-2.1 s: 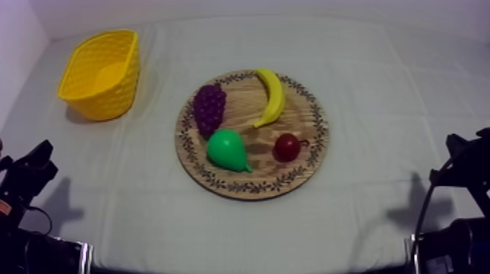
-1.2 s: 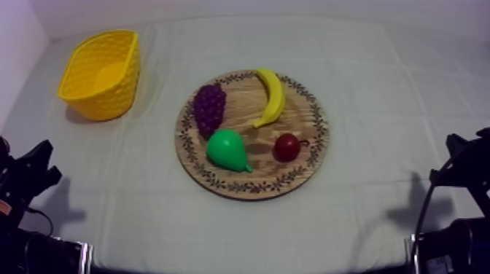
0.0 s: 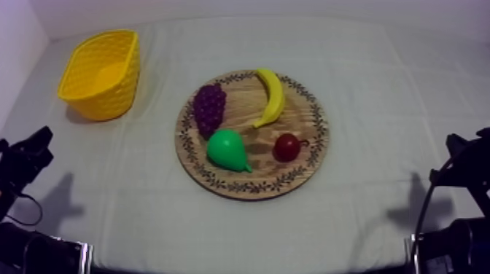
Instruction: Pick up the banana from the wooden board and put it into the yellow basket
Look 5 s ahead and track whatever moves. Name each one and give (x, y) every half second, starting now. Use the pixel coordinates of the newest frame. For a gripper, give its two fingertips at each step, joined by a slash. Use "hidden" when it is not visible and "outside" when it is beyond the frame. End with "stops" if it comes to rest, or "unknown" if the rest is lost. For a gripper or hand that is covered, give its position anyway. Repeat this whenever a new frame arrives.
robot's left gripper: (50, 131)/(50, 131) (53, 44)/(53, 44) outside (228, 22)/(228, 22) (238, 75)/(240, 74) (224, 85)/(264, 78) (219, 90)/(269, 79) (237, 90)/(285, 84) (246, 85)/(290, 84) (253, 93)/(287, 94) (262, 96)/(279, 97)

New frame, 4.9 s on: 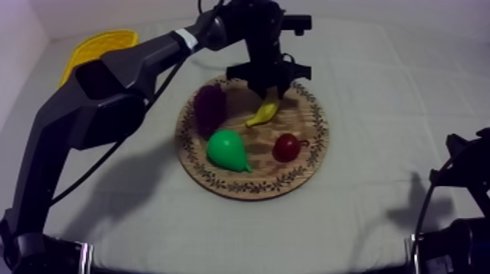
yellow banana: (269, 99) (268, 97) (184, 81) (100, 64) (79, 68) (100, 85) hidden hidden hidden hidden hidden
robot's left gripper: (261, 96)/(279, 97) (262, 93)/(278, 95) (191, 37)/(209, 35) (71, 39)/(86, 33) (74, 58)/(88, 52) (96, 69)/(109, 64) (98, 64)/(107, 61) (84, 37)/(85, 37) (49, 66)/(50, 66) (39, 126)/(39, 126) (53, 150)/(53, 150)

